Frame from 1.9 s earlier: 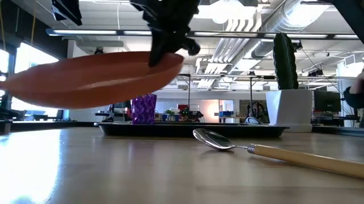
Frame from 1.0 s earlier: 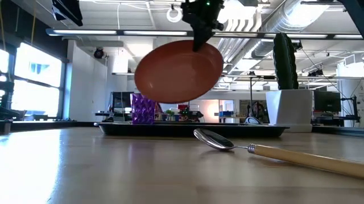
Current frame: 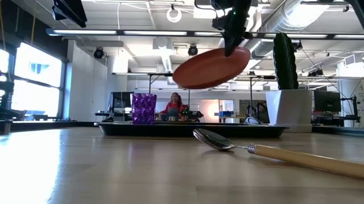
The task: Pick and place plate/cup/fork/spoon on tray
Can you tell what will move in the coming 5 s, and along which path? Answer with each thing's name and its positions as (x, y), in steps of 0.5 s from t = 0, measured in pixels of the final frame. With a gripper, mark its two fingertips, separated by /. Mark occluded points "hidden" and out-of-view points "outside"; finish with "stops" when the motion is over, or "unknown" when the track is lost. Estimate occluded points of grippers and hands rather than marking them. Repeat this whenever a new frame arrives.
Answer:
orange plate: (212, 68) (201, 71) (197, 92) (195, 105) (194, 112) (189, 118) (189, 119) (188, 120) (186, 121) (184, 122) (183, 123)
robot's left gripper: (85, 27)/(86, 23) (86, 28)/(86, 24) (86, 28)/(87, 24) (100, 25)/(101, 22) (117, 12)/(118, 10) stops
robot's right gripper: (227, 56)/(227, 56) (223, 65)/(223, 65) (225, 90)/(225, 90) (230, 105)/(230, 105) (231, 111)/(231, 111) (226, 120)/(226, 120) (227, 123)/(227, 123) (226, 123)/(229, 124) (223, 121)/(227, 124) (224, 117)/(228, 119) (217, 105)/(220, 108)

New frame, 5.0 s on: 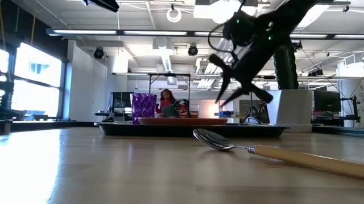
robot's left gripper: (118, 12)/(119, 9) (118, 12)/(119, 9) (118, 10)/(119, 7) (118, 7)/(119, 3) stops
robot's right gripper: (217, 105)/(220, 108) (200, 65)/(203, 69) (184, 29)/(187, 40) outside outside (212, 16)/(225, 31) (236, 80)/(251, 89) (257, 114)/(270, 119) (260, 137)/(273, 140) (262, 163)/(275, 163) (268, 161)/(274, 161)

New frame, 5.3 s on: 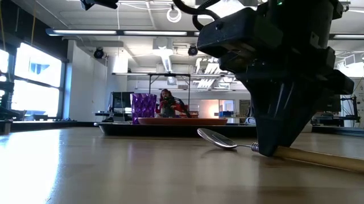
spoon with wooden handle: (284, 151) (265, 139) (246, 126) (223, 81) (218, 64) (231, 69) (250, 74) (258, 83) (249, 95) (241, 108) (240, 116)
robot's left gripper: (117, 8)/(118, 3) (117, 8)/(118, 3) (117, 8)/(118, 3) (117, 8)/(118, 3) (117, 8)/(118, 3) (117, 8)/(118, 3) (117, 8)/(118, 4) (117, 11)/(118, 7) (115, 14)/(117, 13) stops
robot's right gripper: (269, 162)/(273, 162) (265, 159)/(267, 159) (230, 128)/(231, 129) (208, 79)/(209, 79) (217, 65)/(217, 65) (219, 70)/(219, 70) (247, 73)/(247, 72) (261, 88)/(262, 88) (243, 104)/(244, 105) (238, 106)/(239, 106) (239, 124)/(240, 124)

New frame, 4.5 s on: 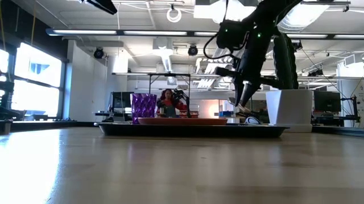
spoon with wooden handle: (241, 108) (240, 116) (240, 125) stops
robot's left gripper: (115, 14)/(117, 13) (116, 14)/(117, 13) (116, 14)/(117, 13) (116, 14)/(117, 13) (116, 14)/(117, 13) (115, 14)/(117, 13) (115, 14)/(117, 13) (116, 14)/(117, 13) (116, 14)/(117, 13) (113, 6)/(113, 2) (108, 23)/(108, 20)
robot's right gripper: (238, 106)/(239, 106) (239, 124)/(240, 124) (240, 130)/(241, 130) (237, 130)/(242, 130) (237, 128)/(242, 129) (237, 129)/(242, 129) (239, 129)/(244, 130) (237, 129)/(246, 130) (235, 120)/(244, 121) (225, 87)/(233, 91) (206, 31)/(210, 37)

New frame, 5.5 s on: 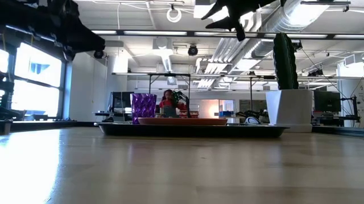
robot's left gripper: (106, 47)/(106, 43) (103, 59)/(102, 55) (102, 67)/(102, 63) stops
robot's right gripper: (202, 20)/(205, 27) outside/(199, 6) outside outside (271, 8)/(269, 16) (277, 39)/(275, 46) (279, 62)/(277, 69) stops

